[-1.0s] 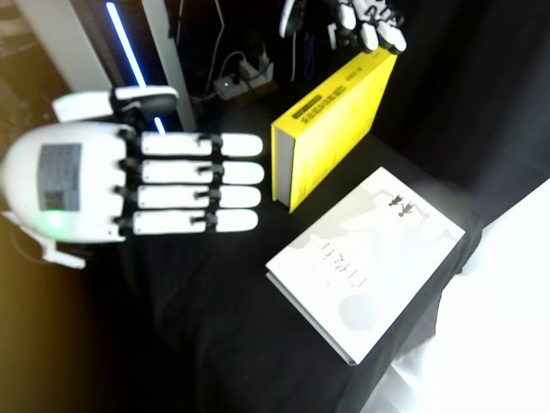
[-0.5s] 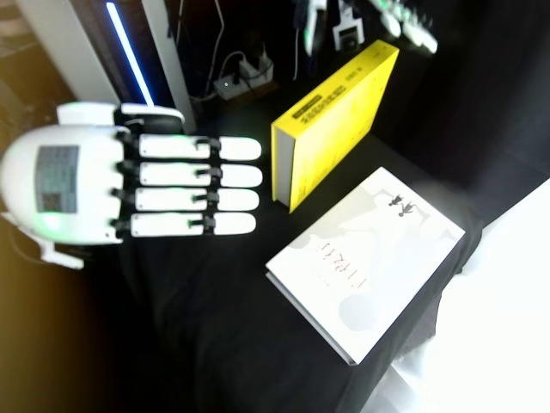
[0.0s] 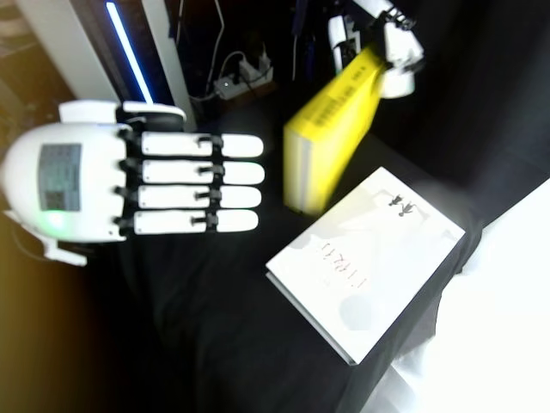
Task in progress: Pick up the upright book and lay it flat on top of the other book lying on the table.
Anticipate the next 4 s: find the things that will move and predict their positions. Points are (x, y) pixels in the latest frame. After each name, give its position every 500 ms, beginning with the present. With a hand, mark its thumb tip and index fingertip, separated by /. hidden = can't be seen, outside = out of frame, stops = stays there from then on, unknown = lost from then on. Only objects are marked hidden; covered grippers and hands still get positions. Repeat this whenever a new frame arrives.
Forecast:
yellow book: (333, 131) (298, 108) (288, 111) (279, 112) (275, 132) (294, 179) (352, 200) (367, 206) (404, 198)
left robot hand: (183, 117)/(262, 145) (180, 95)/(260, 104) (211, 83)/(307, 73) (237, 74)/(331, 53) (234, 93)/(285, 94) (260, 130)/(306, 136) (342, 157)/(389, 155) (331, 196)/(376, 213) (309, 206)/(382, 260)
right robot hand: (339, 71)/(392, 69) (299, 39)/(339, 59) (294, 33)/(332, 51) (289, 28)/(326, 44) (280, 27)/(346, 32) (277, 35)/(378, 18) (290, 43)/(373, 19) (295, 47)/(374, 23) (300, 43)/(376, 22)

